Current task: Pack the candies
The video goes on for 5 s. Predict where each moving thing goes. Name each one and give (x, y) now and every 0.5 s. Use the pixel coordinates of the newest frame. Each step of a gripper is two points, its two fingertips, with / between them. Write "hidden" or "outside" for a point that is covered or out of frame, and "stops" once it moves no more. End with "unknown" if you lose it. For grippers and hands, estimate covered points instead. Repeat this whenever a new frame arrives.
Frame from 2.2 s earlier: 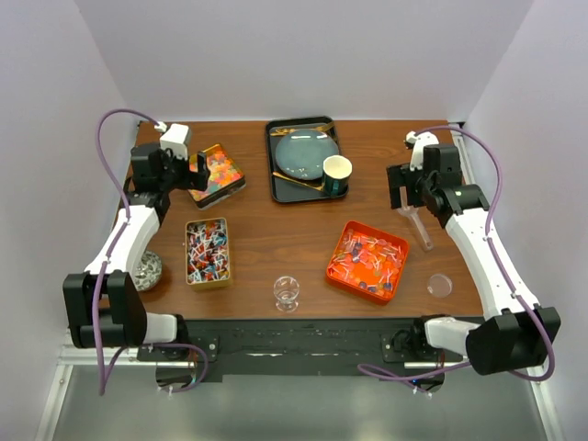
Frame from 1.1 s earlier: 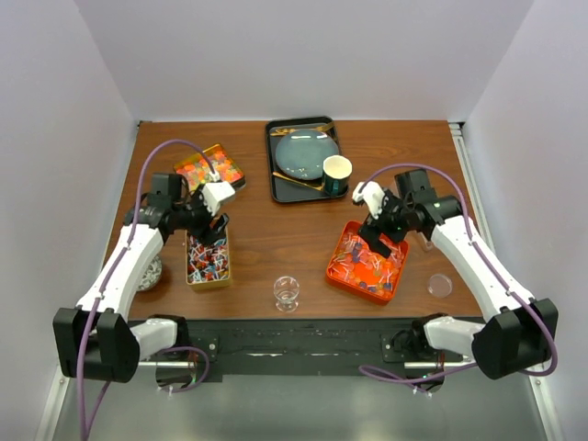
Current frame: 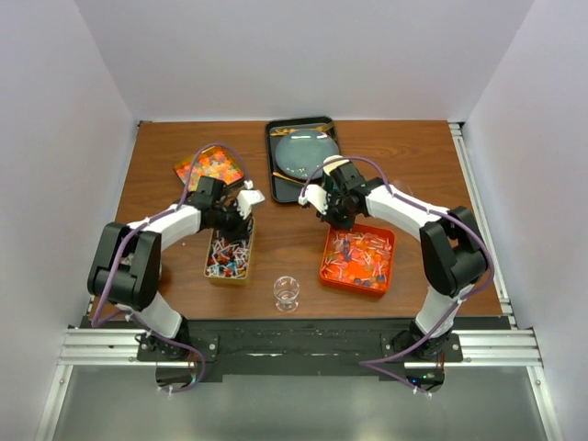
gold tin of lollipops: (230, 251) (243, 248) (250, 245) (250, 245) (250, 246) (256, 243) (269, 237) (279, 238) (286, 234) stops
orange tray of lollipops: (357, 259) (354, 255) (354, 254) (355, 251) (356, 238) (356, 225) stops
clear plastic scoop: (412, 215) (412, 215) (412, 215) (412, 215) (412, 215) (412, 215) (412, 215) (412, 215) (412, 215) (411, 213) (395, 195)
robot's left gripper: (249, 237)/(249, 237) (278, 223)/(278, 223) (232, 201)/(241, 207) (227, 231)/(237, 236) (225, 240)/(235, 243) (238, 240)/(239, 240) (258, 225)/(258, 225) (276, 217)/(276, 217) (288, 207)/(289, 212) (278, 187)/(285, 203) (274, 168)/(288, 183)
robot's right gripper: (334, 228)/(334, 228) (330, 225)/(331, 224) (374, 228)/(383, 213) (374, 234)/(380, 222) (371, 210)/(373, 205) (373, 196)/(379, 187) (385, 193)/(394, 181) (414, 201)/(427, 191) (420, 230)/(434, 219) (413, 234)/(423, 227) (421, 208)/(426, 203)

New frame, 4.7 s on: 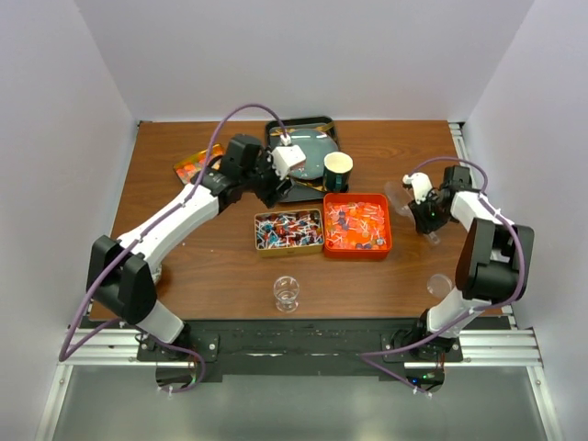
clear plastic scoop: (410, 211) (384, 183) (347, 190) (338, 193) (340, 198) (338, 201) (337, 203) (349, 207) (350, 196) (332, 204) (312, 213)
robot's left gripper: (276, 177)/(287, 195) (291, 162)/(301, 176) (313, 170)/(317, 179) (315, 181)/(316, 184) (319, 191)/(319, 192) (316, 196)/(316, 196) (316, 196)/(316, 196) (301, 188)/(305, 192) (256, 212)/(259, 212) (243, 228)/(243, 228) (245, 241)/(245, 241)
robot's right gripper: (418, 229)/(423, 225) (402, 201)/(406, 194) (371, 206)/(374, 198) (362, 205)/(364, 197) (356, 209)/(367, 183) (351, 212)/(358, 193) (353, 215)/(355, 202) (364, 213)/(365, 203) (362, 197)/(361, 188) (338, 206)/(336, 197) (335, 205)/(332, 197)

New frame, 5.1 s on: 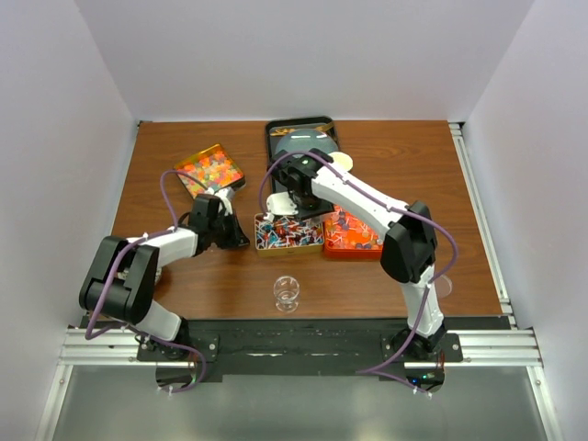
clear plastic scoop: (308, 218) (303, 224) (298, 229) (297, 232) (299, 232) (304, 232) (309, 232) (310, 230) (323, 243) (324, 260) (318, 265)
robot's left gripper: (248, 241)/(248, 241) (256, 241)/(256, 241) (257, 241)/(257, 241) (254, 237)/(254, 237) (235, 229)/(245, 228) (229, 212)/(242, 214) (216, 202)/(229, 204) (215, 197)/(227, 198) stops
robot's right gripper: (332, 209)/(329, 201) (332, 215)/(330, 207) (319, 230)/(317, 222) (308, 240)/(307, 233) (306, 242)/(306, 234) (312, 241)/(313, 234) (316, 244)/(317, 236) (318, 239)/(319, 231) (340, 247)/(338, 238) (349, 262)/(346, 253) (347, 259)/(343, 251)

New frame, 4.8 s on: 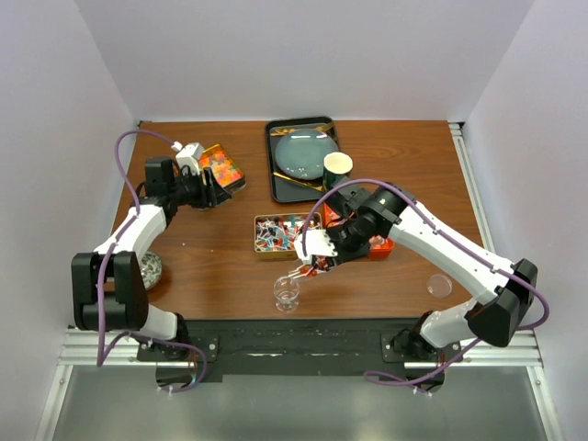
clear plastic scoop: (321, 263) (315, 267) (313, 268) (310, 269) (308, 269) (306, 269) (312, 260) (302, 235) (294, 214) (341, 215) (376, 216)
robot's left gripper: (219, 195)/(230, 196) (217, 196)/(229, 197) (215, 198)/(227, 199) (215, 199)/(227, 200) (216, 201)/(228, 202) (216, 200)/(228, 201) (225, 201)/(225, 201) (253, 208)/(253, 208) (256, 211)/(256, 211) (238, 204)/(243, 204) (230, 234)/(240, 232)
robot's right gripper: (346, 259)/(342, 250) (344, 256)/(339, 247) (343, 256)/(338, 247) (339, 254)/(334, 245) (338, 253)/(333, 244) (339, 250)/(333, 242) (341, 248)/(336, 239) (326, 232)/(325, 223) (296, 215)/(296, 205) (349, 211)/(351, 202) (391, 224)/(394, 216)

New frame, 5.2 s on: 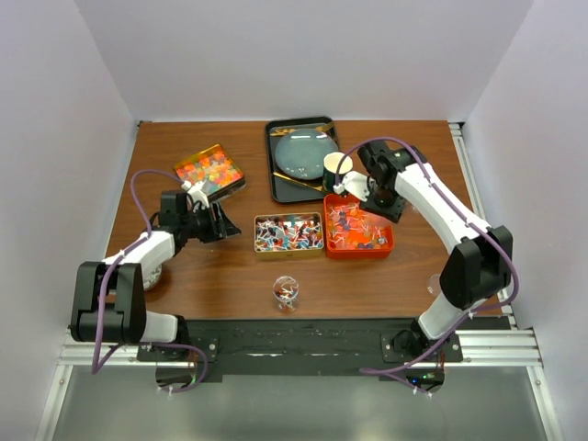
clear plastic scoop: (382, 216) (377, 213) (372, 211) (370, 208) (365, 211) (363, 213) (366, 212) (367, 219) (369, 220) (368, 226) (361, 224)
robot's right gripper: (395, 220)/(397, 212) (406, 200)/(406, 191) (400, 192)/(397, 184) (397, 190)/(392, 183) (381, 199)/(375, 193) (382, 203)/(377, 196) (389, 198)/(385, 191) (394, 208)/(389, 201) (397, 212)/(394, 205) (392, 223)/(392, 216) (376, 221)/(378, 213)

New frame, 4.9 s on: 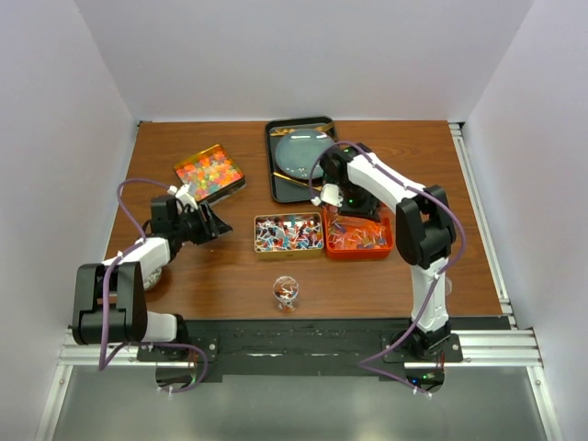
orange tray of lollipops: (357, 226) (351, 227) (343, 226) stops
clear plastic scoop: (362, 224) (355, 224) (347, 225) (345, 225) (351, 217) (336, 231) (324, 247) (309, 267) (302, 273) (302, 278) (308, 280)
robot's left gripper: (221, 232)/(231, 228) (219, 233)/(229, 229) (217, 232)/(227, 229) (217, 232)/(227, 230) (216, 232)/(227, 229) (216, 229)/(227, 226) (215, 227)/(226, 224) (214, 222)/(225, 219) (211, 217)/(222, 213) (211, 215)/(222, 212) (224, 212)/(224, 212)
robot's right gripper: (378, 220)/(379, 213) (360, 228)/(363, 221) (349, 231)/(352, 224) (351, 234)/(354, 227) (359, 232)/(362, 225) (352, 237)/(352, 228) (345, 237)/(340, 229) (333, 241)/(326, 234) (330, 237)/(322, 231) (332, 237)/(324, 230) (333, 235)/(326, 228)

